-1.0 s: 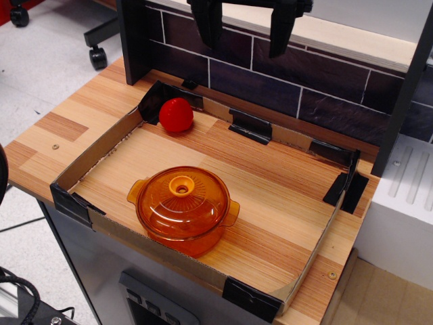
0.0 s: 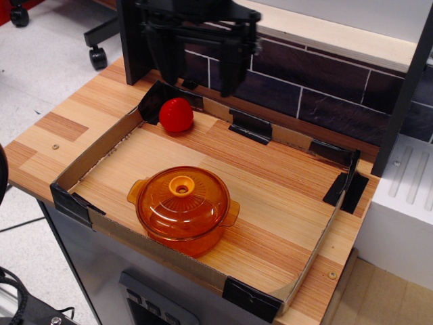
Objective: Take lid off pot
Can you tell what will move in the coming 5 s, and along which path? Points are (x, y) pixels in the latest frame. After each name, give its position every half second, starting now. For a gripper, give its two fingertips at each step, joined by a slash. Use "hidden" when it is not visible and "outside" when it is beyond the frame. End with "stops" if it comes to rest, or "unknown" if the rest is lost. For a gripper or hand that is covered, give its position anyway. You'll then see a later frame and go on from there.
orange transparent lid: (183, 201) (183, 201) (183, 201) (183, 201) (183, 201) (187, 204) (192, 208) (212, 165) (241, 141) (247, 139) (244, 151)
orange transparent pot: (183, 213) (183, 213) (183, 213) (183, 213) (183, 213) (188, 216) (193, 219) (200, 217) stops
black robot gripper: (170, 84)/(228, 95) (150, 114)/(200, 126) (146, 147)/(194, 168) (156, 169)/(204, 193) (158, 183)/(205, 209) (165, 191)/(202, 210) (173, 198)/(199, 211) (194, 155)/(222, 163) (225, 129)/(254, 136) (234, 126)/(263, 133) (231, 124)/(266, 137)

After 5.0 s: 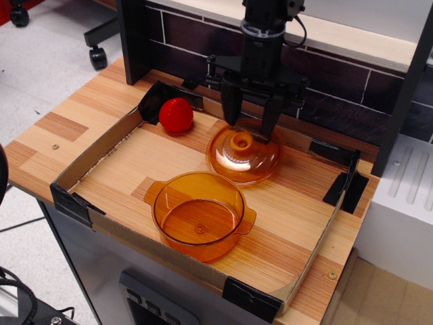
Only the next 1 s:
orange transparent lid: (244, 151) (240, 166) (239, 169)
black robot gripper: (231, 124)/(266, 137) (225, 122)/(271, 135) (222, 120)/(271, 133)

